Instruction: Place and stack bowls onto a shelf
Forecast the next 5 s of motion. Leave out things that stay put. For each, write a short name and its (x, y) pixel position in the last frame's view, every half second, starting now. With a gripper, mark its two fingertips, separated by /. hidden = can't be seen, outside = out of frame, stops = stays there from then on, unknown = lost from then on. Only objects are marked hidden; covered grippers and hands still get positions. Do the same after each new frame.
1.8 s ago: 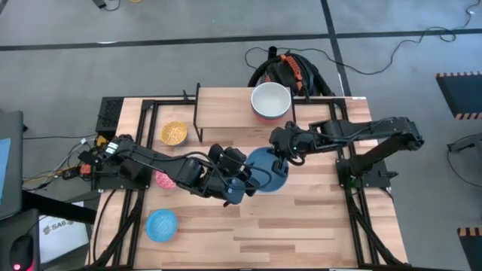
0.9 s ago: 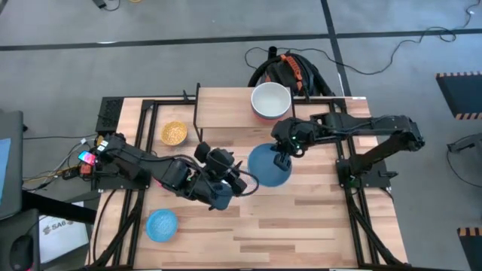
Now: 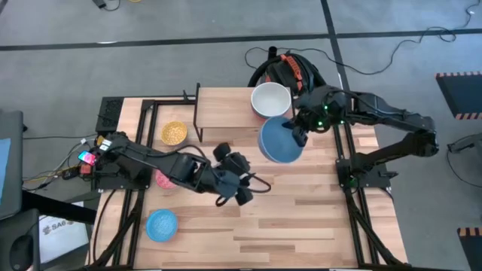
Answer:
large blue bowl: (281, 140) (285, 134) (279, 110) (273, 81) (275, 90) (273, 96) (272, 98) stops
robot's left gripper: (251, 164)/(256, 173) (254, 164)/(258, 174) (238, 153)/(242, 161) (234, 135)/(239, 141) (233, 128)/(238, 132) (231, 128)/(236, 132) (229, 127)/(235, 131) (228, 129)/(234, 133) (227, 133)/(233, 137) (220, 130)/(226, 135) (214, 141)/(219, 147)
robot's right gripper: (283, 125)/(283, 125) (287, 119)/(287, 119) (281, 96)/(281, 95) (280, 73)/(280, 73) (282, 83)/(282, 83) (277, 84)/(279, 82) (272, 79)/(275, 76) (271, 76)/(273, 73) (266, 78)/(268, 75) (267, 81)/(268, 78) (250, 134)/(253, 130)

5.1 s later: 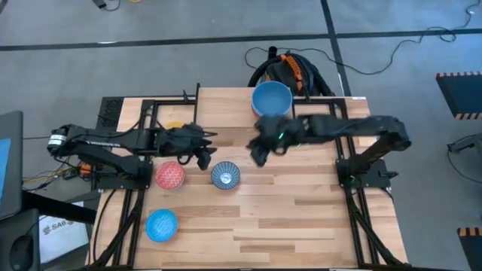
navy striped bowl: (225, 175) (225, 175) (225, 175) (225, 175) (226, 173) (228, 163) (229, 152) (225, 126) (217, 98) stops
robot's left gripper: (213, 143)/(217, 149) (204, 159)/(209, 164) (212, 163)/(217, 167) (219, 168)/(221, 169) (223, 166)/(223, 167) (226, 152)/(226, 152) (225, 141)/(225, 142) (219, 114)/(220, 114) (211, 91)/(211, 91) (213, 94)/(213, 95) (210, 90)/(214, 92)
robot's right gripper: (246, 148)/(249, 143) (236, 172)/(240, 168) (253, 160)/(257, 156) (264, 145)/(268, 141) (260, 125)/(263, 122) (261, 123)/(264, 119) (261, 123)/(264, 120) (264, 119)/(267, 115) (264, 139)/(267, 135) (260, 141)/(262, 137) (257, 143)/(260, 139)

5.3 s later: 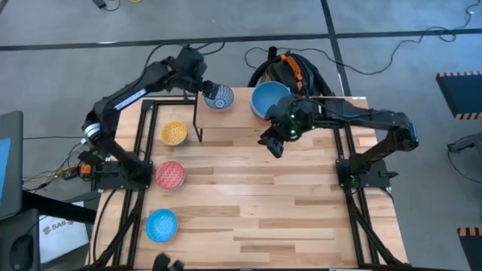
small turquoise bowl: (161, 225) (161, 225) (161, 225) (161, 225) (161, 225) (161, 225) (169, 221) (190, 210) (207, 196) (223, 199) (227, 191)
robot's left gripper: (205, 86)/(213, 90) (207, 129)/(216, 135) (201, 167)/(207, 176) (191, 179)/(196, 188) (171, 202)/(177, 210) (158, 209)/(163, 217) (161, 213)/(162, 215) (182, 204)/(182, 204) (198, 192)/(198, 192) (213, 193)/(213, 193) (218, 184)/(218, 184)
robot's right gripper: (258, 144)/(260, 139) (248, 159)/(248, 153) (232, 182)/(232, 175) (223, 181)/(226, 175) (204, 206)/(207, 201) (208, 211)/(210, 206) (218, 202)/(221, 197) (227, 158)/(230, 154) (242, 173)/(244, 168) (243, 182)/(244, 176) (244, 185)/(246, 180)

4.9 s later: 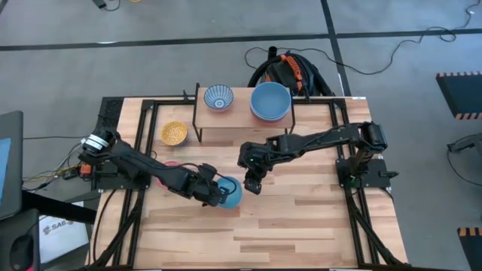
small turquoise bowl: (227, 192) (226, 187) (225, 179) (223, 181) (219, 169) (215, 157) (222, 140) (217, 121) (213, 100) (214, 91) (217, 92)
robot's left gripper: (218, 185)/(218, 185) (217, 180)/(217, 180) (216, 172)/(216, 172) (214, 173)/(214, 173) (208, 168)/(208, 168) (205, 152)/(205, 152) (212, 136)/(212, 136) (207, 119)/(207, 119) (200, 93)/(200, 93) (204, 86)/(204, 86) (208, 86)/(210, 87)
robot's right gripper: (243, 184)/(245, 179) (244, 178)/(246, 173) (245, 171)/(247, 166) (243, 170)/(245, 165) (241, 165)/(243, 159) (254, 157)/(254, 150) (264, 155)/(263, 148) (261, 146)/(261, 140) (253, 141)/(254, 136) (252, 139)/(254, 134) (252, 138)/(255, 133)

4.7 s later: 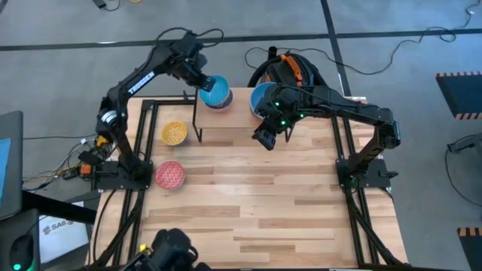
red patterned bowl: (169, 175) (169, 175) (169, 175) (169, 175) (169, 175) (169, 175) (170, 175) (172, 174) (178, 171) (179, 174) (200, 179)
robot's left gripper: (205, 86)/(205, 86) (206, 85)/(209, 87) (205, 84)/(209, 86) (186, 104)/(190, 107) (182, 139)/(186, 141) (176, 153)/(180, 156) (174, 158)/(178, 161) stops
robot's right gripper: (252, 138)/(254, 133) (252, 138)/(254, 133) (253, 138)/(255, 133) (240, 151)/(241, 146) (204, 176)/(205, 171) (183, 174)/(186, 171) (180, 171)/(186, 166) (181, 171)/(186, 166) (187, 175)/(192, 172) (189, 173)/(191, 172) (201, 173)/(201, 173)

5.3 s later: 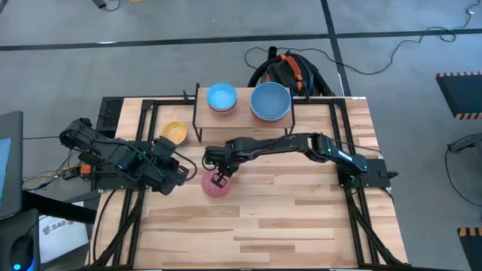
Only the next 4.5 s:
red patterned bowl: (216, 183) (224, 181) (225, 185) (224, 187) (233, 176) (235, 161) (235, 157) (234, 156) (230, 151) (227, 146)
robot's left gripper: (175, 159)/(179, 162) (178, 161)/(183, 163) (181, 161)/(185, 164) (181, 160)/(185, 163) (191, 172)/(195, 175) (217, 161)/(221, 164) (217, 156)/(223, 160) (220, 156)/(221, 156) (218, 154)/(218, 154) (213, 145)/(213, 145)
robot's right gripper: (224, 172)/(224, 172) (231, 174)/(232, 172) (229, 177)/(231, 172) (227, 175)/(227, 175) (238, 161)/(238, 160) (240, 141)/(240, 140) (238, 143)/(239, 142) (239, 146)/(239, 144) (243, 146)/(245, 140) (260, 124)/(265, 113)

